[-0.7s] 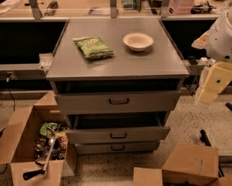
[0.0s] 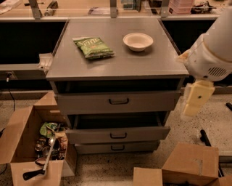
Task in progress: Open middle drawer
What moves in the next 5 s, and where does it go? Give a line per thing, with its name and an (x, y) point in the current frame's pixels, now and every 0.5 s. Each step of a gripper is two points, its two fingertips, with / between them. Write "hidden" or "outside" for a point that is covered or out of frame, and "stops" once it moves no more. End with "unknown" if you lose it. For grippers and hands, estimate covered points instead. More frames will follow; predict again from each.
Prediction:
gray drawer with black handle: (118, 129) (118, 129) (118, 129) (118, 129) (118, 129) (118, 129) (118, 129) (118, 129) (118, 129) (118, 131) (118, 136)
robot gripper: (186, 118)/(177, 60) (170, 142)/(161, 90) (154, 166)/(146, 121) (152, 165)/(145, 121) (150, 162)/(144, 121) (147, 157)/(142, 120) (144, 155)/(139, 121) (143, 154)/(138, 122) (140, 151)/(137, 125) (138, 148)/(137, 130) (138, 145)/(137, 140)

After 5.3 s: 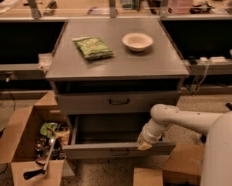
robot gripper: (139, 149)/(138, 143) (138, 149)/(138, 143) (138, 149)/(138, 143) (138, 149)/(137, 143) (138, 149)/(137, 143) (138, 153)/(137, 143) (141, 161)/(137, 137) (143, 166)/(137, 135) (141, 169)/(137, 142) (139, 160)/(136, 144) (138, 157)/(136, 144)

